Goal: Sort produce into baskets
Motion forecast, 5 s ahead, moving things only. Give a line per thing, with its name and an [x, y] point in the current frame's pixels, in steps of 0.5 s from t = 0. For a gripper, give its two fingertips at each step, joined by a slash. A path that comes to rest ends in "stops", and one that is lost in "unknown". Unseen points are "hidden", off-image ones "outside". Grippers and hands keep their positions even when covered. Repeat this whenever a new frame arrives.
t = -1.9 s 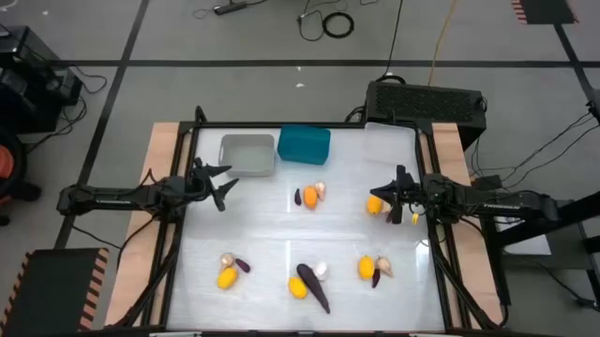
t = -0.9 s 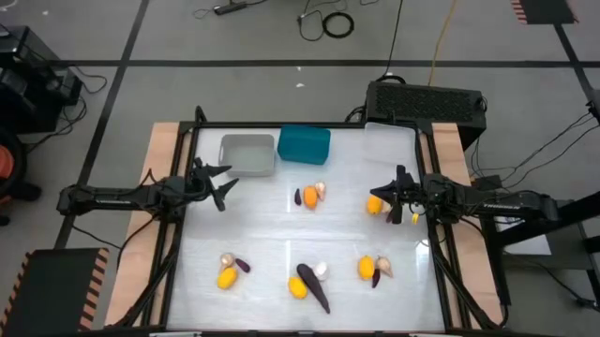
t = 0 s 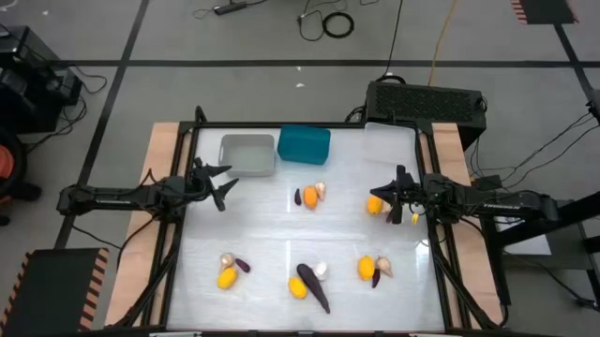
robot's left gripper: [233, 168]/[240, 180] [233, 168]/[240, 180] [233, 168]/[240, 180] [233, 168]/[240, 180] [233, 168]/[240, 180] [233, 168]/[240, 180] [233, 167]/[240, 179] [231, 159]/[235, 167] [246, 152]/[252, 162] [293, 149]/[301, 160] [316, 162]/[324, 175]
robot's right gripper: [370, 191]/[370, 191] [370, 191]/[370, 191] [370, 191]/[370, 191] [370, 191]/[370, 191] [370, 191]/[370, 191] [370, 191]/[370, 191] [372, 181]/[372, 181] [373, 179]/[373, 179] [375, 179]/[375, 179] [376, 193]/[376, 193] [377, 190]/[377, 190]

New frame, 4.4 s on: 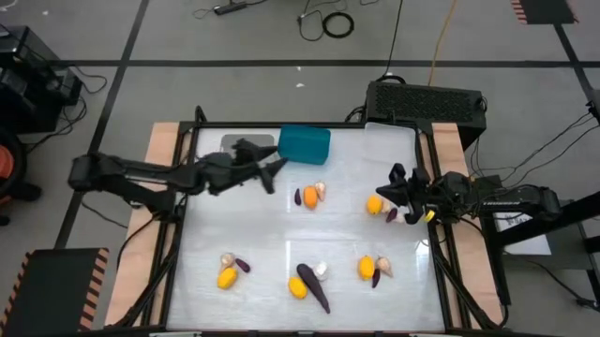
yellow lemon: [375, 204] [375, 204] [375, 204] [375, 204] [375, 204] [375, 204] [375, 204] [375, 204] [375, 204] [375, 205] [376, 177]
robot's left gripper: [282, 147]/[291, 158] [317, 160]/[325, 173] [296, 171]/[302, 184] [274, 175]/[278, 190] [256, 173]/[262, 187] [256, 170]/[263, 182] [257, 168]/[265, 181] stops
robot's right gripper: [375, 190]/[375, 190] [377, 194]/[377, 194] [365, 183]/[366, 180] [347, 193]/[353, 182] [348, 186]/[357, 177] [361, 189]/[377, 179] [365, 200]/[383, 191] [362, 205]/[381, 197] [366, 208]/[385, 199] [365, 209]/[380, 201] [363, 197]/[373, 190]

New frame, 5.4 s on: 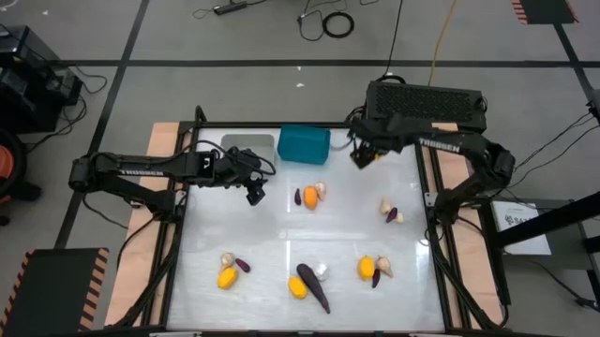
yellow lemon: [378, 152] [389, 136] [387, 138] [383, 142] [382, 144] [382, 144] [382, 144] [382, 144] [382, 144] hidden [382, 144]
robot's left gripper: [260, 168]/[268, 180] [261, 170]/[268, 182] [261, 170]/[268, 182] [265, 167]/[271, 181] [276, 171]/[278, 187] [283, 170]/[285, 186] [282, 173]/[283, 189] [282, 173]/[283, 189] [280, 175]/[284, 188] [274, 179]/[281, 186] [272, 179]/[281, 184]
robot's right gripper: [371, 151]/[382, 143] [382, 135]/[396, 128] [374, 146]/[392, 139] [356, 197]/[374, 188] [356, 260]/[378, 258] [355, 270]/[376, 269] [353, 267]/[370, 266] [359, 258]/[366, 255] [371, 182]/[380, 178] [379, 134]/[386, 129] [376, 137]/[382, 131]

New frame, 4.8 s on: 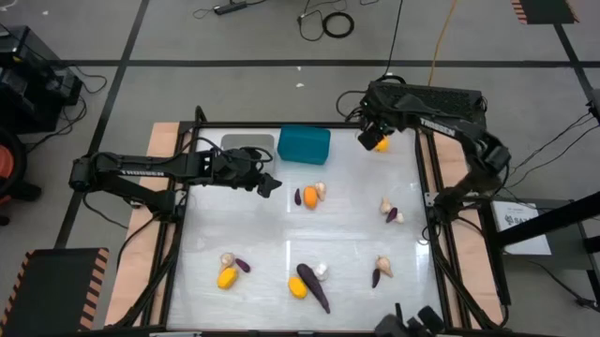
orange citrus fruit: [310, 197] [310, 197] [310, 197] [310, 197] [310, 197] [310, 197] [312, 198] [316, 194] [328, 176] [377, 142] [398, 130]
robot's left gripper: [273, 179]/[282, 183] [265, 179]/[273, 189] [248, 177]/[251, 191] [247, 194]/[247, 209] [249, 197]/[248, 211] [252, 195]/[252, 210] [254, 192]/[255, 206] [254, 189]/[256, 202] [253, 189]/[256, 202] [260, 183]/[264, 195] [259, 177]/[265, 188]
robot's right gripper: [376, 135]/[382, 129] [374, 140]/[386, 132] [343, 161]/[359, 159] [303, 195]/[319, 195] [302, 196]/[319, 195] [303, 189]/[320, 188] [304, 196]/[320, 194] [306, 196]/[318, 194] [308, 184]/[318, 181] [368, 140]/[379, 136] [391, 131]/[401, 126]

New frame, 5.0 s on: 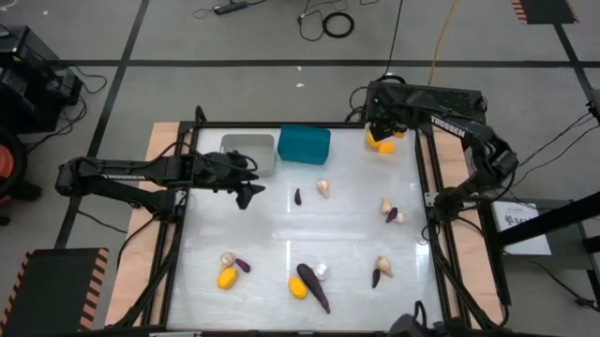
orange citrus fruit: [398, 130] [400, 145] stops
robot's left gripper: [259, 177]/[265, 188] [257, 172]/[265, 182] [257, 171]/[264, 181] [258, 172]/[264, 184] [263, 178]/[266, 193] [270, 201]/[269, 216] stops
robot's right gripper: [391, 131]/[401, 126] [396, 137]/[409, 131] [379, 135]/[394, 130] [324, 166]/[336, 160] [308, 228]/[320, 218] [295, 298]/[295, 279] [287, 300]/[286, 279] [293, 301]/[298, 281] [291, 296]/[299, 278] [292, 294]/[300, 276] [295, 292]/[301, 275]

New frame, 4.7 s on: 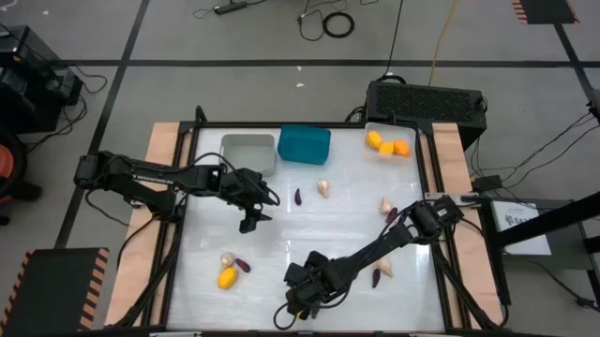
robot's left gripper: [273, 205]/[271, 219] [273, 205]/[271, 219] [272, 205]/[272, 219] [271, 198]/[274, 211] [275, 177]/[283, 186] [279, 177]/[287, 183] [280, 197]/[286, 204] [261, 237]/[264, 249] [228, 261]/[235, 273] [222, 273]/[231, 283] [228, 273]/[237, 284]
robot's right gripper: [293, 294]/[301, 276] [297, 290]/[302, 276] [312, 249]/[317, 238] [363, 167]/[369, 158] [381, 141]/[390, 135] [377, 150]/[389, 140] [370, 139]/[384, 130] [332, 186]/[344, 178] [319, 244]/[327, 229] [334, 272]/[337, 252] [332, 268]/[335, 249]

